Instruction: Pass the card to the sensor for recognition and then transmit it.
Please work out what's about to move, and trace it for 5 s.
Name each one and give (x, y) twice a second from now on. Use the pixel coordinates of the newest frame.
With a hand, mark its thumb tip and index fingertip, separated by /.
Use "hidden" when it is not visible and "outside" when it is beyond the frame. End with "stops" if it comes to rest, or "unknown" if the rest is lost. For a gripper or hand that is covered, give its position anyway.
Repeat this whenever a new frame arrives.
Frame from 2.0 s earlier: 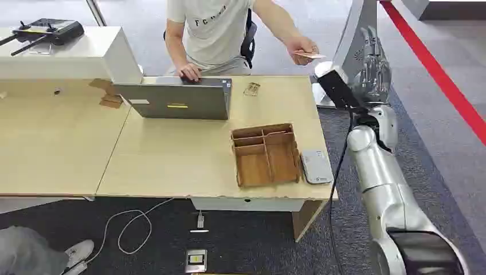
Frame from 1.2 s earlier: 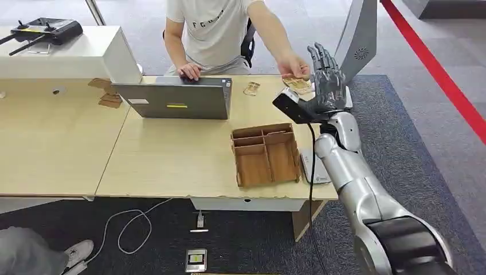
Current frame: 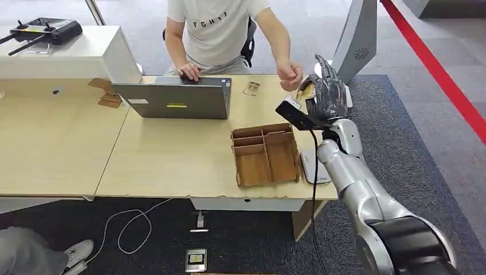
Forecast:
yellow-brown card: (306, 90) (313, 104) (320, 126) (321, 137) (319, 145) (319, 151) (320, 154) (322, 157) (328, 162) (335, 166) (333, 160)
five-fingered robot hand: (301, 93)/(301, 87) (308, 107)/(307, 101) (316, 128)/(315, 122) (316, 139)/(316, 133) (314, 148)/(313, 142) (314, 154)/(313, 148) (316, 157)/(315, 151) (318, 160)/(316, 154) (323, 164)/(322, 158) (330, 168)/(328, 163) (329, 162)/(327, 157)
human hand on the left: (200, 72)/(197, 81) (200, 72)/(196, 81) (200, 72)/(197, 80) (200, 70)/(197, 79) (200, 64)/(198, 71) (204, 63)/(202, 69) (210, 68)/(207, 73) (216, 72)/(211, 77) stops
human hand on the right: (292, 76)/(295, 84) (254, 79)/(259, 91) (246, 80)/(252, 93) (246, 81)/(252, 93) (247, 74)/(258, 82) (245, 55)/(257, 58) (239, 31)/(247, 32) (233, 7)/(237, 5) (225, 2)/(228, 0) (216, 1)/(219, 0) (211, 1)/(215, 0)

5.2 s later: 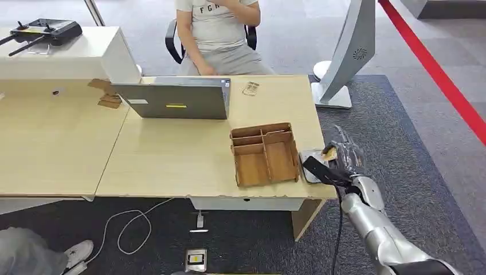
yellow-brown card: (330, 154) (288, 66) (252, 57) (238, 63) (230, 69) hidden hidden hidden hidden (251, 88) (252, 88)
five-fingered robot hand: (326, 157)/(323, 151) (286, 69)/(282, 62) (250, 62)/(245, 53) (238, 68)/(233, 59) (230, 75)/(226, 63) (226, 79)/(226, 45) (223, 81)/(227, 31) (228, 79)/(232, 36) (230, 80)/(234, 44) (229, 96)/(230, 62) (238, 111)/(239, 79)
human hand on the left: (216, 73)/(211, 77) (205, 57)/(203, 64) (195, 69)/(189, 73) (194, 71)/(188, 74) (194, 71)/(187, 74) (194, 72)/(187, 74) (193, 72)/(186, 74) (188, 69)/(180, 73) (185, 66)/(176, 72) stops
human hand on the right: (211, 1)/(215, 0) (235, 16)/(234, 21) (219, 19)/(233, 37) (218, 42)/(230, 55) (223, 62)/(230, 69) (238, 58)/(244, 65) (250, 57)/(256, 65) (248, 67)/(254, 74) (245, 78)/(251, 84) (243, 84)/(250, 91) (244, 83)/(249, 92)

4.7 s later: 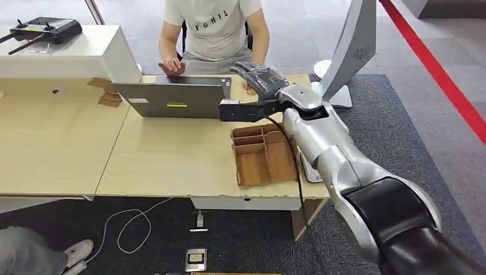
five-fingered robot hand: (231, 103)/(230, 69) (242, 116)/(245, 86) (244, 121)/(247, 92) (247, 126)/(249, 98) (252, 129)/(254, 103) (259, 129)/(262, 104) (262, 131)/(264, 106) (262, 133)/(263, 108) (262, 134)/(263, 110) stops

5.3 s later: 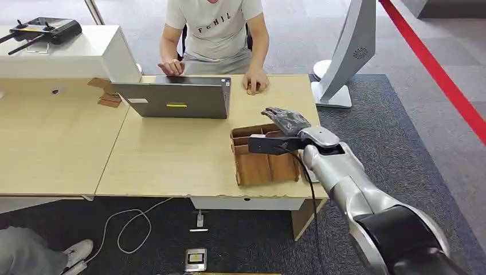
five-fingered robot hand: (265, 137)/(261, 113) (267, 136)/(264, 120) (269, 136)/(267, 127) (271, 130)/(268, 122) (272, 124)/(268, 115) (268, 117)/(264, 108) (262, 107)/(258, 99) (255, 98)/(251, 90) (248, 99)/(241, 65) (298, 105)/(296, 72) (360, 129)/(365, 106)
human hand on the right: (245, 87)/(253, 93) (245, 87)/(253, 93) (245, 87)/(253, 93) (245, 87)/(254, 93) (246, 85)/(256, 93) (247, 82)/(257, 90) (248, 80)/(257, 87) (250, 78)/(257, 85) (252, 68)/(258, 74) (248, 76)/(256, 83) (244, 85)/(253, 92)

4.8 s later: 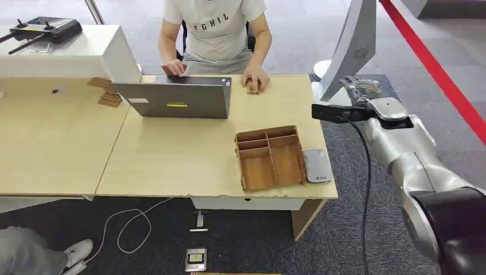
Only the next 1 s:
five-fingered robot hand: (337, 108)/(339, 81) (395, 160)/(403, 142) outside
human hand on the left: (186, 68)/(181, 76) (194, 71)/(192, 78) (194, 73)/(191, 82)

